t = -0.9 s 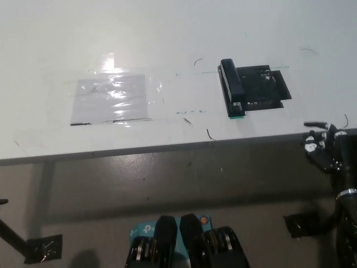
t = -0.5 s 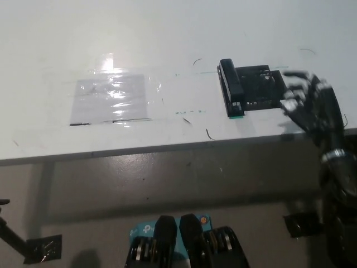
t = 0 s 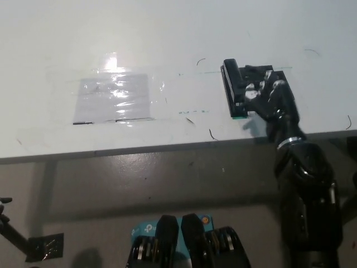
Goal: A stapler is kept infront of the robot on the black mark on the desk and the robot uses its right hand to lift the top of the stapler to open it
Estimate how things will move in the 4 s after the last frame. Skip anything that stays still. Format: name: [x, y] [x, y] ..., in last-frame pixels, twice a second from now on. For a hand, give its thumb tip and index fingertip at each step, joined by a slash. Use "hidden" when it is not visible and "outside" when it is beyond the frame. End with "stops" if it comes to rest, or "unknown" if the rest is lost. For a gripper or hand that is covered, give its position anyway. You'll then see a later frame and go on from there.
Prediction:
black stapler: [233, 88] [233, 88] [232, 88] [230, 86] [227, 77] [226, 71] [226, 66] [229, 71] [234, 84]
right robot hand: [249, 88]/[247, 67] [234, 117]/[245, 104] [227, 115]/[239, 103] [223, 101]/[237, 87] [214, 67]/[223, 50] [221, 57]/[225, 36] [221, 46]/[226, 25] [216, 54]/[219, 32] [221, 90]/[211, 52]
left robot hand: [3, 207]/[12, 199] [3, 207]/[12, 199] [2, 206]/[10, 198] [2, 210]/[11, 201] [3, 213]/[13, 206] [5, 217]/[17, 214] [5, 219]/[18, 218] [4, 219]/[16, 216] [2, 218]/[15, 214]

